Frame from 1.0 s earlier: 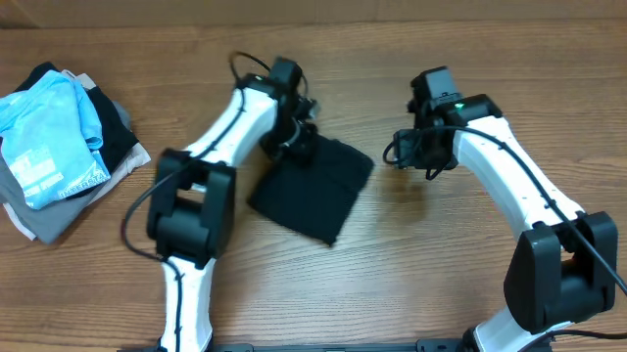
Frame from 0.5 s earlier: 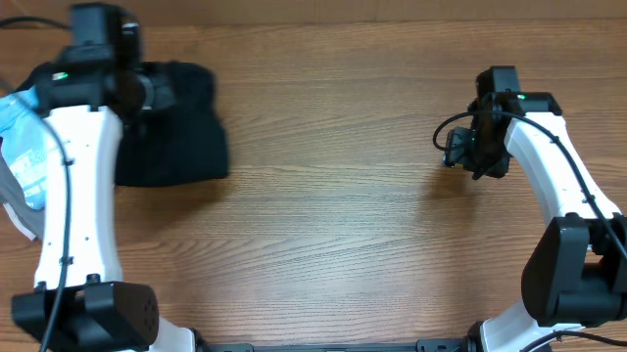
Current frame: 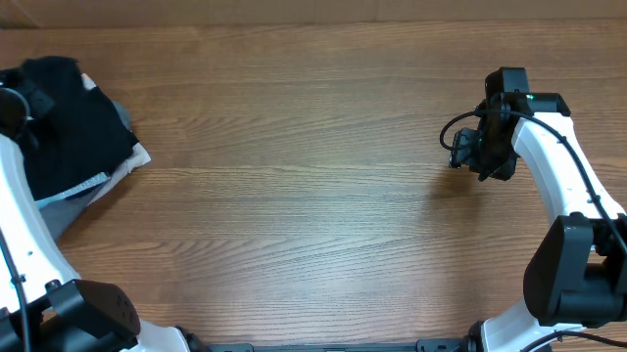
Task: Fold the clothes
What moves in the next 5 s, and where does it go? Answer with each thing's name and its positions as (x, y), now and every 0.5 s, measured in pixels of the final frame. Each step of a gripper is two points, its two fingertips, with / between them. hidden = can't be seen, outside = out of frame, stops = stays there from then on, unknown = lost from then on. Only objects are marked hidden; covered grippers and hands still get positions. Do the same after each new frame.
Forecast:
folded black garment: (69, 128) (60, 136) (51, 141) stops
robot's left gripper: (28, 105)/(30, 104) (14, 115)/(16, 114) outside/(13, 99) outside/(2, 54) (148, 102)/(205, 95) (149, 167)/(207, 157) (122, 213)/(187, 205) (134, 267)/(196, 257) stops
robot's right gripper: (452, 166)/(481, 173) (453, 166)/(481, 173) (444, 164)/(490, 175) (442, 163)/(487, 174) (433, 117)/(476, 130) (466, 113)/(517, 128) (465, 187)/(517, 198) (458, 211)/(508, 224) (467, 201)/(520, 213) (448, 201)/(501, 195) (438, 204)/(491, 194)

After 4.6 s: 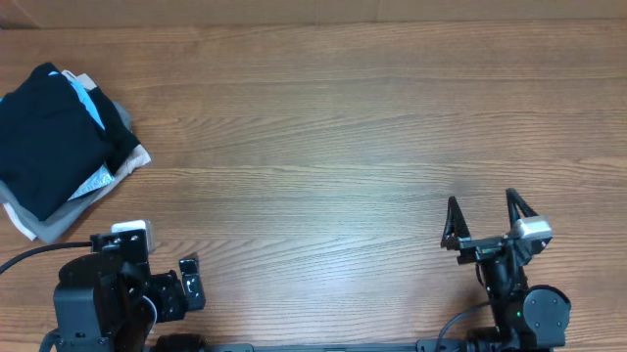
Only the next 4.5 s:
robot's left gripper: (134, 267)/(196, 258) (134, 267)/(196, 258) (134, 267)/(196, 258) (133, 267)/(196, 257) (159, 223)/(213, 220) (164, 199)/(219, 202) (168, 206)/(221, 209) stops
robot's right gripper: (450, 199)/(506, 190) (438, 204)/(491, 194) stops

